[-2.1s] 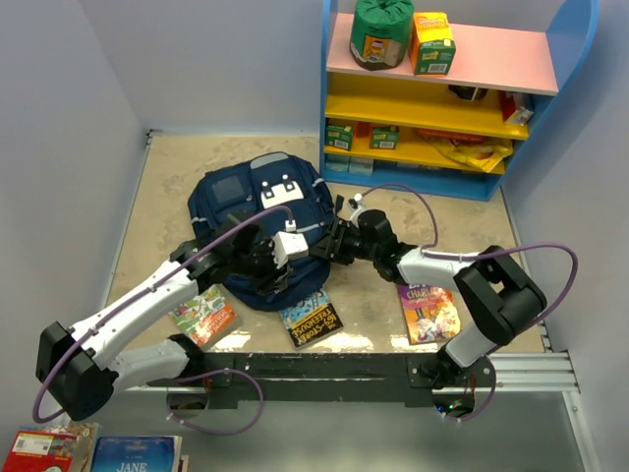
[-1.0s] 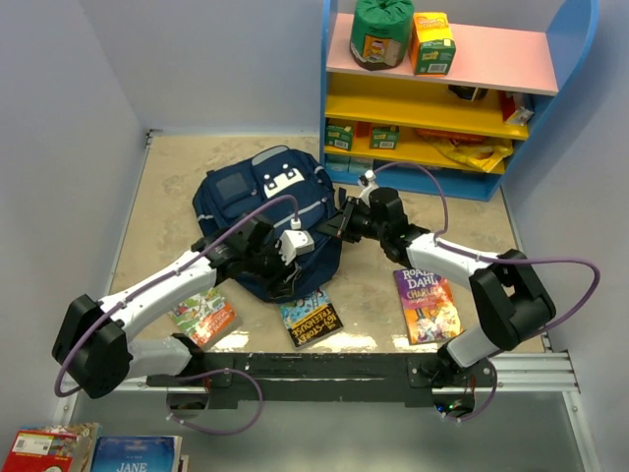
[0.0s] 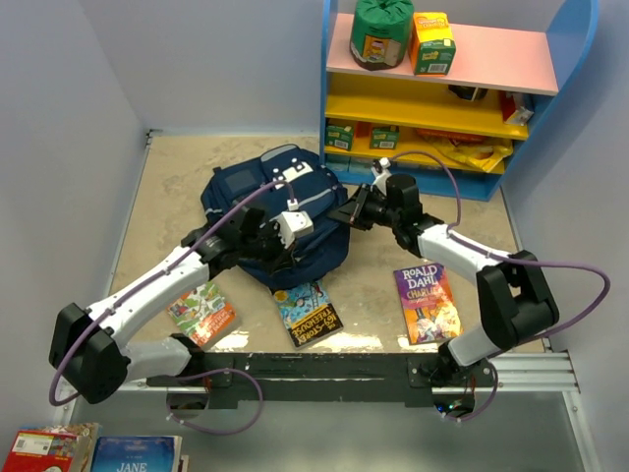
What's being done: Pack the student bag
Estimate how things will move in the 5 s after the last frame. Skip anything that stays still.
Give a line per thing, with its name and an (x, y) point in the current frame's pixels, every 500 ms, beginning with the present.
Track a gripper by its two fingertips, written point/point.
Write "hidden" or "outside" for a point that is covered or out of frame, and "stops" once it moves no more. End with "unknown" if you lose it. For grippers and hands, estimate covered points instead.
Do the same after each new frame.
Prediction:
robot's left gripper: (293, 263)/(293, 263) (290, 261)/(290, 261) (291, 266)/(291, 266) (294, 272)/(294, 272) (293, 277)/(295, 280) (292, 281)/(294, 286) (293, 312)/(301, 316) (293, 298)/(308, 302) (295, 287)/(302, 289) (299, 280)/(302, 282) (296, 276)/(296, 276)
robot's right gripper: (331, 214)/(331, 214) (323, 208)/(330, 212) (317, 240)/(330, 238) (312, 269)/(329, 267) (322, 271)/(322, 271) (326, 272)/(326, 272) (330, 269)/(330, 269) (330, 267)/(330, 267) stops

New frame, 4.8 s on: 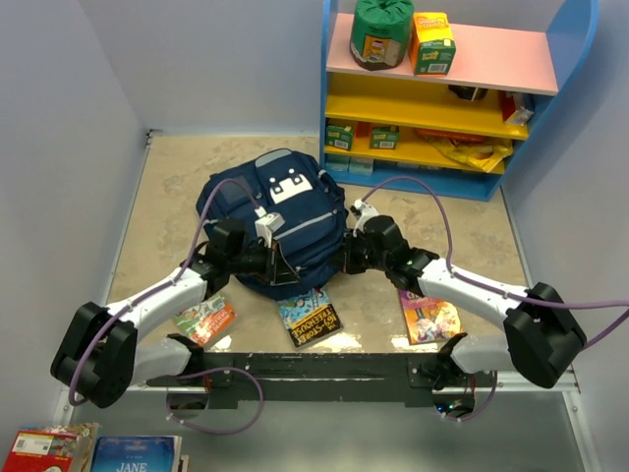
robot's left gripper: (299, 277)/(299, 277) (289, 279)/(289, 279) (296, 276)/(296, 276) (294, 277)/(294, 277) (294, 278)/(294, 278) (294, 279)/(294, 279) (291, 274)/(291, 274) (278, 275)/(278, 275) (242, 279)/(242, 279) (226, 233)/(244, 259) (274, 237)/(284, 268)
robot's right gripper: (329, 263)/(329, 263) (325, 256)/(335, 255) (312, 265)/(325, 268) (309, 266)/(321, 271) (315, 251)/(326, 256) (312, 253)/(319, 256) (319, 246)/(319, 246) (328, 242)/(328, 242) (343, 242)/(343, 242) (339, 237)/(339, 237) (299, 219)/(299, 219)

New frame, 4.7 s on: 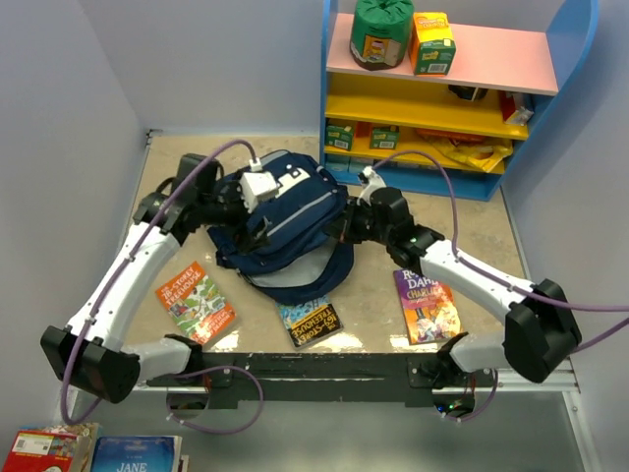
navy blue backpack: (284, 225) (275, 222) (267, 219) (265, 219) (262, 215) (259, 212) stops
robot's left gripper: (257, 212)/(271, 242) (267, 228)/(280, 259) (257, 217)/(271, 243) (259, 222)/(259, 222) (250, 207)/(250, 207) (246, 206)/(246, 206) stops
robot's right gripper: (324, 228)/(324, 228) (296, 222)/(296, 222) (293, 224)/(293, 224) (288, 227)/(299, 226) (305, 266)/(336, 247) (311, 267)/(341, 257) (287, 324)/(311, 302) (287, 332)/(309, 310) (290, 318)/(293, 314) (295, 315)/(295, 315) (303, 289)/(303, 289)

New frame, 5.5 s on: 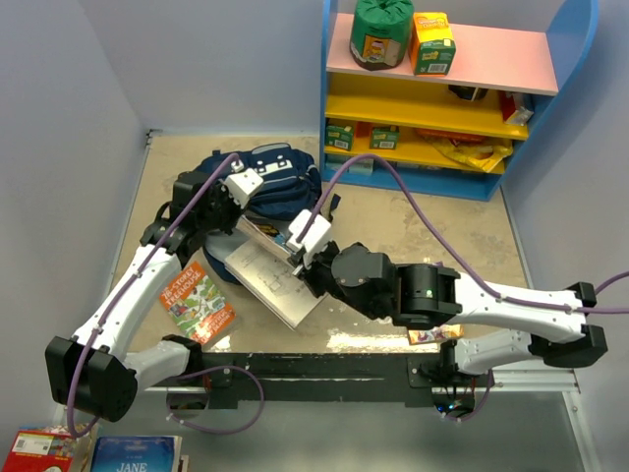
navy blue backpack: (258, 213) (256, 217) (261, 225) (269, 233) (272, 238) (272, 236) (274, 231) (272, 229) stops
blue and black Treehouse book: (275, 269) (265, 260) (274, 258) (281, 253) (285, 248) (284, 250) (283, 247) (278, 247) stops
robot's left gripper: (243, 207)/(243, 207) (240, 209)/(240, 209) (252, 214)/(252, 214) (264, 221)/(264, 221) (268, 227)/(268, 227) (271, 220)/(271, 220) (273, 214)/(273, 214) (270, 214)/(270, 214) (273, 216)/(273, 216) (277, 209)/(277, 209) (277, 209)/(277, 209)
robot's right gripper: (290, 254)/(290, 254) (278, 254)/(278, 254) (279, 245)/(279, 245) (279, 235)/(279, 235) (269, 239)/(276, 234) (269, 244)/(294, 228) (243, 328)/(261, 303) (218, 334)/(236, 309) (207, 322)/(223, 295) (223, 339)/(238, 318) (222, 320)/(240, 301)

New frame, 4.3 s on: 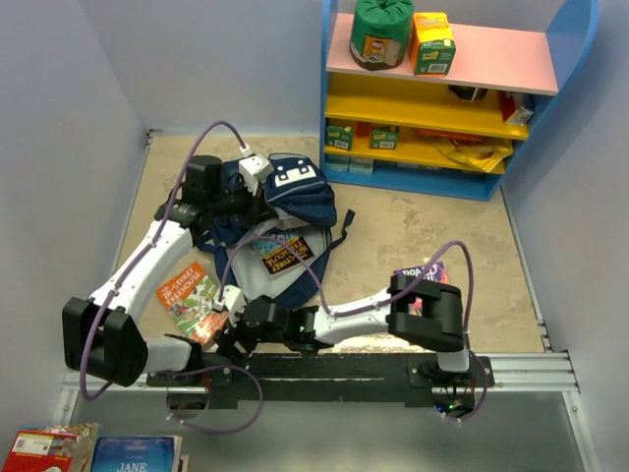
blue and black Treehouse book: (280, 247) (279, 244) (278, 241) (276, 239) (291, 243) (294, 244) (287, 243) (284, 243) stops
orange Treehouse book: (197, 305) (195, 304) (194, 304) (193, 304) (234, 308) (264, 318) (284, 331) (281, 339) (268, 345) (286, 345) (323, 336)
robot's left gripper: (277, 212)/(277, 212) (277, 209)/(277, 209) (276, 208)/(276, 208) (273, 206)/(273, 206) (275, 206)/(275, 207) (277, 190)/(277, 190) (273, 189)/(273, 189) stops
robot's right gripper: (217, 349)/(229, 324) (223, 324)/(239, 305) (218, 312)/(237, 294) (225, 298)/(228, 296) (256, 304)/(256, 304) (321, 294)/(321, 294) (316, 320)/(327, 313) (301, 320)/(315, 309) (285, 334)/(285, 334) (299, 324)/(299, 324) (302, 235)/(302, 235)

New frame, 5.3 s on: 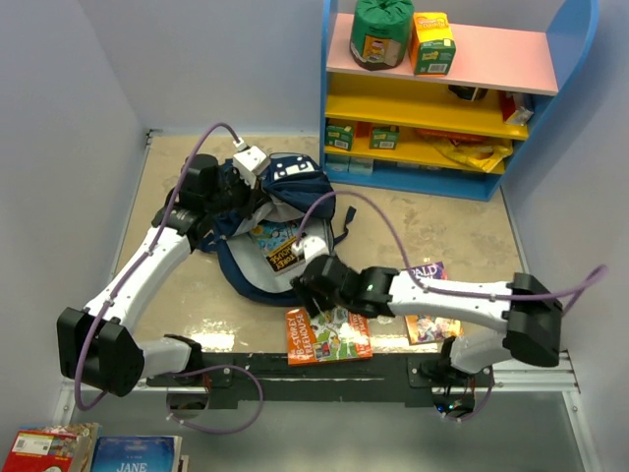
orange Treehouse book: (328, 334) (328, 334) (328, 334) (349, 307) (371, 276) (322, 247) (298, 265) (297, 266) (297, 266) (295, 263) (291, 256)
purple Roald Dahl book: (428, 304) (428, 304) (428, 304) (437, 302) (447, 300) stops
robot's left gripper: (270, 194)/(270, 194) (270, 194)/(270, 194) (269, 196)/(269, 196) (269, 197)/(269, 197) (270, 200)/(271, 200) (271, 200)/(271, 200) (271, 202)/(271, 202) (271, 203)/(271, 203) stops
robot's right gripper: (305, 301)/(327, 285) (288, 335)/(312, 315) (286, 332)/(306, 318) (313, 320)/(313, 320) (354, 259)/(354, 259) (304, 229)/(304, 229) (246, 282)/(274, 263) (296, 262)/(296, 262) (299, 296)/(299, 296) (287, 293)/(287, 293) (254, 263)/(254, 263)

